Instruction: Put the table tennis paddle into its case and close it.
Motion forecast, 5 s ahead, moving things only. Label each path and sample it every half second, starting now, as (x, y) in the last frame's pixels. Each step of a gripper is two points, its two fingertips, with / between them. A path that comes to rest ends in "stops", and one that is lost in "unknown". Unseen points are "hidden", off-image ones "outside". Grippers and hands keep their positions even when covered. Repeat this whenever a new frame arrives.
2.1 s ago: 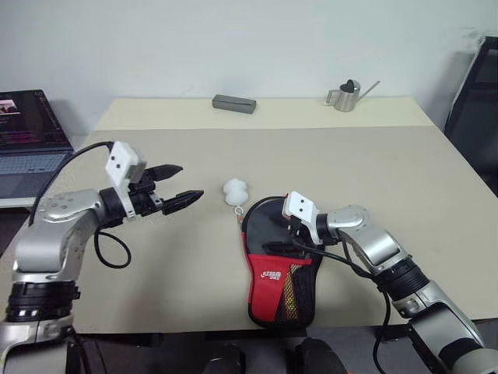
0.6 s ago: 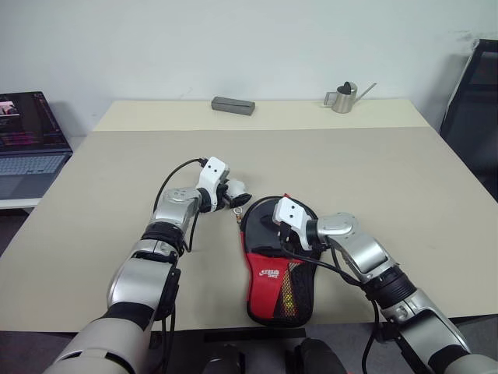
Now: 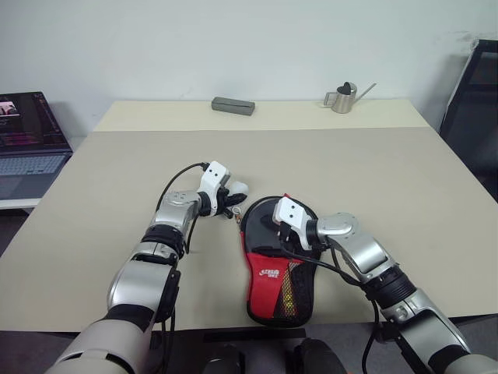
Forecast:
white plush zipper charm: (236, 192) (220, 188) (228, 185) (237, 179) (243, 172) (249, 164) (264, 161) (277, 161) (289, 161) (298, 185) (267, 182)
left gripper: (240, 192)/(247, 196) (226, 189)/(232, 192) (233, 185)/(239, 189) (240, 180)/(247, 183) (245, 172)/(252, 175) (250, 164)/(257, 168) (266, 161)/(272, 165) (279, 160)/(286, 165) (293, 159)/(299, 164) (300, 185)/(307, 191) (247, 153)/(267, 163)
right gripper: (260, 220)/(251, 249) (262, 217)/(253, 244) (262, 217)/(252, 244) (262, 217)/(252, 244) (262, 218)/(252, 244) (262, 219)/(251, 245) (261, 222)/(251, 248) (260, 226)/(250, 251) stops

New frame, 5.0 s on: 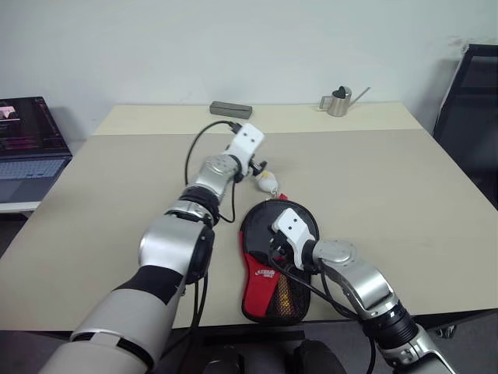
red and black paddle case: (278, 260) (279, 261) (284, 261) (286, 262) stops
left gripper: (247, 153)/(267, 163) (242, 187)/(255, 203) (264, 212)/(272, 235) (284, 225)/(293, 249) (295, 228)/(303, 256) (301, 235)/(307, 263) (299, 246)/(303, 274) (300, 247)/(303, 277) stops
right gripper: (259, 228)/(249, 253) (286, 223)/(270, 246) (317, 213)/(303, 240) (338, 196)/(323, 225) (338, 195)/(322, 223) (336, 195)/(321, 222) (335, 196)/(320, 223) (327, 185)/(311, 211) (305, 155)/(286, 173) (261, 161)/(254, 188) (250, 174)/(248, 194)

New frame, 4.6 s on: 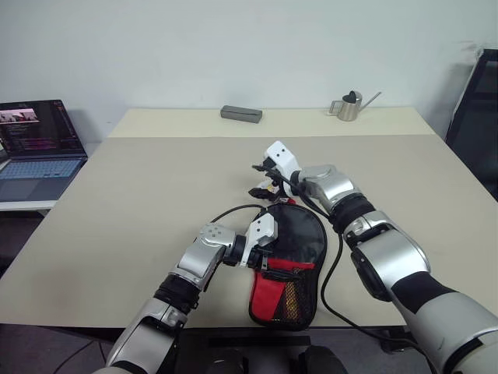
red and black paddle case: (286, 265) (286, 265) (286, 266) (286, 266) (287, 266) (289, 266) (292, 266) (294, 267) (296, 267) stops
white plush zipper charm: (268, 191) (267, 191) (265, 192) (272, 192) (295, 194) (319, 197) (340, 208) (350, 226) (350, 261) (350, 306) (352, 343)
left gripper: (298, 248)/(301, 278) (298, 248)/(302, 278) (299, 249)/(303, 278) (299, 249)/(303, 278) (300, 249)/(304, 278) (301, 249)/(306, 278) (303, 249)/(308, 279) (306, 250)/(310, 279) (308, 250)/(312, 280) stops
right gripper: (251, 167)/(248, 192) (249, 176)/(248, 194) (247, 185)/(247, 196) (259, 188)/(257, 194) (287, 190)/(285, 195) (314, 192)/(313, 197) (336, 202)/(334, 207) (347, 220)/(345, 225) (348, 255)/(345, 261) (349, 301)/(346, 309) (353, 342)/(352, 348)

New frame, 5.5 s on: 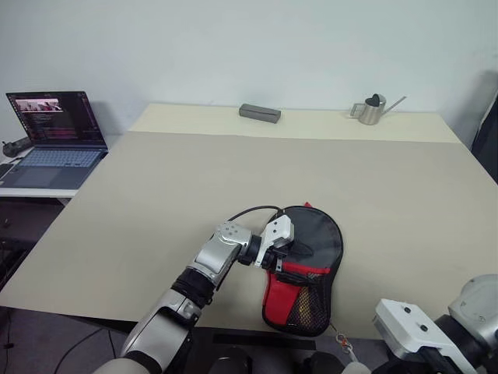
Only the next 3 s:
white plush zipper charm: (357, 372) (337, 367) (319, 354) (318, 360) (317, 353) (316, 346) (316, 341)
left gripper: (314, 252)/(319, 282) (314, 252)/(319, 282) (314, 252)/(319, 282) (314, 252)/(319, 282) (275, 232)/(286, 258) (236, 211)/(253, 235) (212, 199)/(233, 221)
right gripper: (359, 372)/(358, 372) (341, 371)/(339, 372) (329, 345)/(327, 358) (333, 259)/(334, 280) (343, 225)/(341, 240) (353, 191)/(348, 201) (360, 171)/(352, 177)

